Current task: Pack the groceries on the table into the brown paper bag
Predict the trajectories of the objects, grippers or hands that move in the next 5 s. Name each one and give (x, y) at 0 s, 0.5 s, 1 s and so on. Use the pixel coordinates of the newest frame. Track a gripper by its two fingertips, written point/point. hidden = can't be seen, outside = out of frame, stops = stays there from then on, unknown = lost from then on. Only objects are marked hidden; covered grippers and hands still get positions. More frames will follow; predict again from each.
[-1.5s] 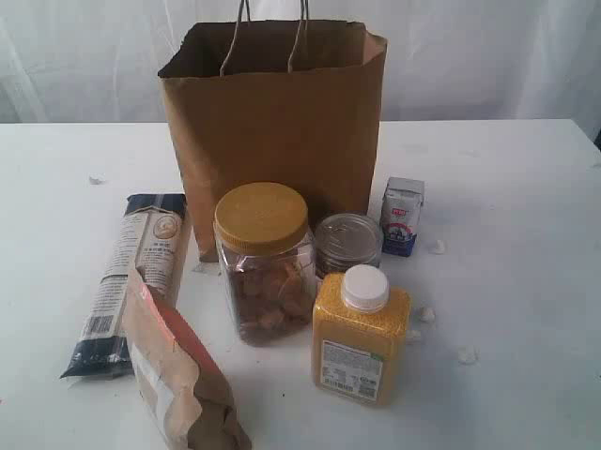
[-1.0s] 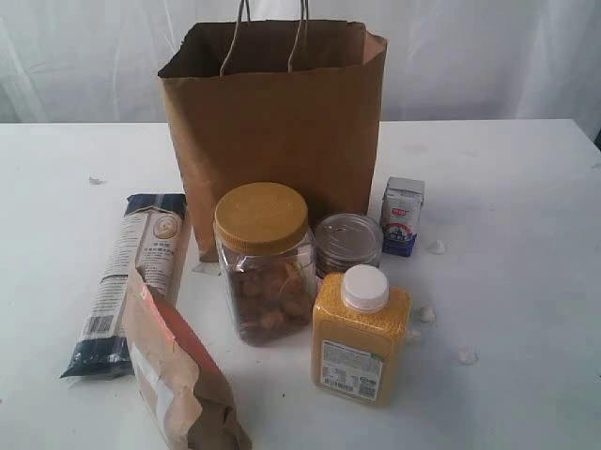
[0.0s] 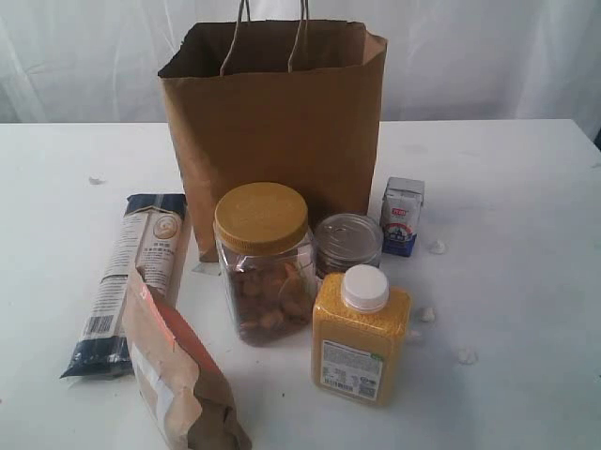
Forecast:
yellow grain bottle with white cap: (361, 337) (361, 337) (361, 337) (361, 337) (361, 337) (361, 337) (361, 337) (361, 337) (359, 340) (360, 340) (373, 327)
robot's right gripper: outside outside outside outside (563, 304)/(563, 304) (435, 326)/(435, 326) (391, 322)/(425, 253) (347, 331)/(391, 266) (349, 355)/(381, 306) (348, 352)/(378, 306) (355, 319)/(387, 271)

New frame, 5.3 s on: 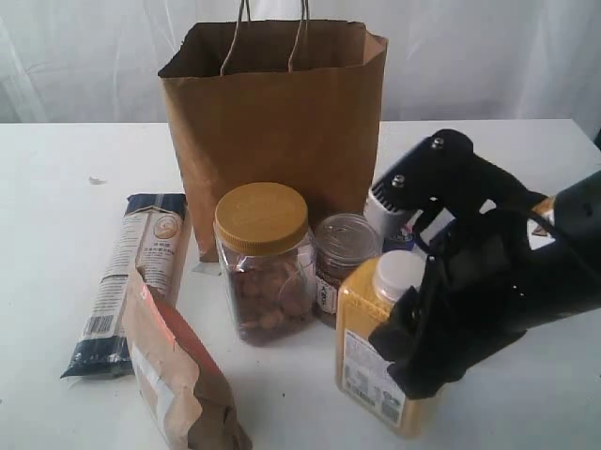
yellow grain bottle with white cap: (393, 343) (385, 5) (366, 3) (347, 1) (331, 0) (325, 2) (333, 14) (341, 42) (337, 57) (330, 72) hidden
robot's right gripper: (375, 342)/(413, 296) outside outside outside outside outside outside outside (304, 7)/(355, 5) (301, 15)/(351, 13) (296, 28)/(345, 25)

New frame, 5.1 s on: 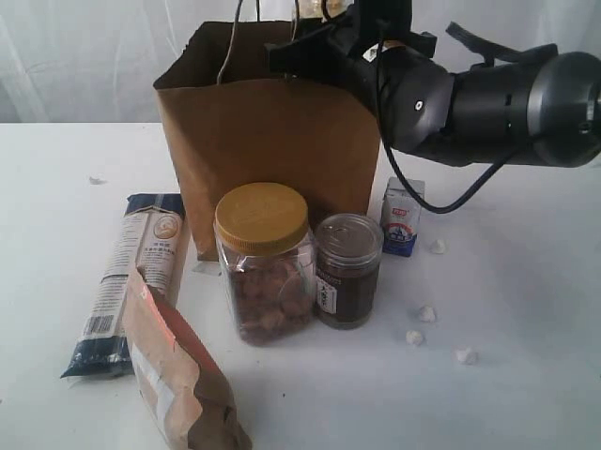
dark jar with silver lid: (347, 271) (347, 271) (347, 271) (347, 271) (347, 271) (347, 271) (347, 271) (347, 271) (347, 272) (359, 281) (394, 270)
robot's right gripper: (295, 27)/(346, 24) (287, 28)/(349, 23) outside outside (340, 67)/(397, 17) (419, 176)/(450, 148) (382, 241)/(421, 203) (322, 267)/(374, 225) (320, 277)/(367, 239) (329, 283)/(376, 245) (376, 306)/(429, 262)

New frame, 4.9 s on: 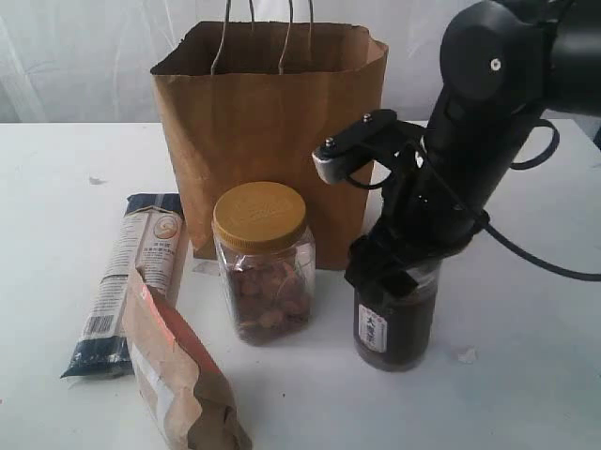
dark jar with silver lid: (396, 304) (386, 135) (375, 0) (362, 0) (350, 0) (327, 1) (307, 8) (293, 14) (280, 15) (276, 32) (274, 50)
robot's right gripper: (365, 297)/(417, 254) (377, 84)/(456, 51) outside outside outside outside outside outside outside outside (256, 1)/(316, 19)

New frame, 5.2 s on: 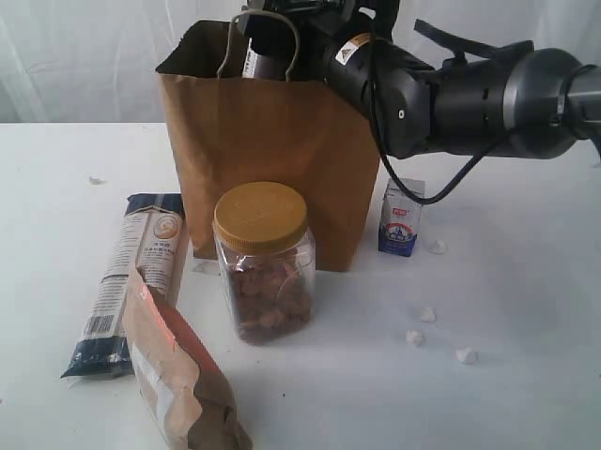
robot's right gripper: (255, 7)/(315, 25) outside/(317, 19) outside/(317, 15) outside outside (495, 82)/(557, 35) (541, 127)/(549, 120) (522, 262)/(523, 262) (478, 292)/(500, 271) (462, 271)/(509, 238) (461, 230)/(490, 189)

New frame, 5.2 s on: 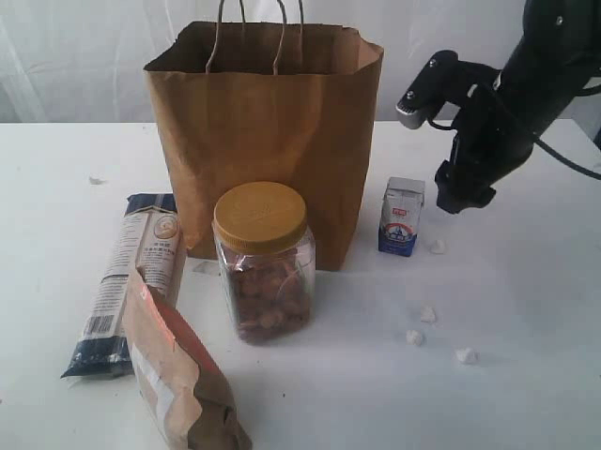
small blue and white milk carton: (401, 217) (401, 217) (401, 217) (398, 215) (399, 218) (407, 202) (441, 240) (446, 213) hidden hidden hidden
robot's right gripper: (446, 209)/(474, 166) (416, 198)/(430, 148) (407, 221)/(419, 173) (390, 218)/(407, 177) (389, 218)/(410, 190) (397, 191)/(424, 167) (428, 242)/(464, 228) (432, 202)/(475, 192) outside outside outside

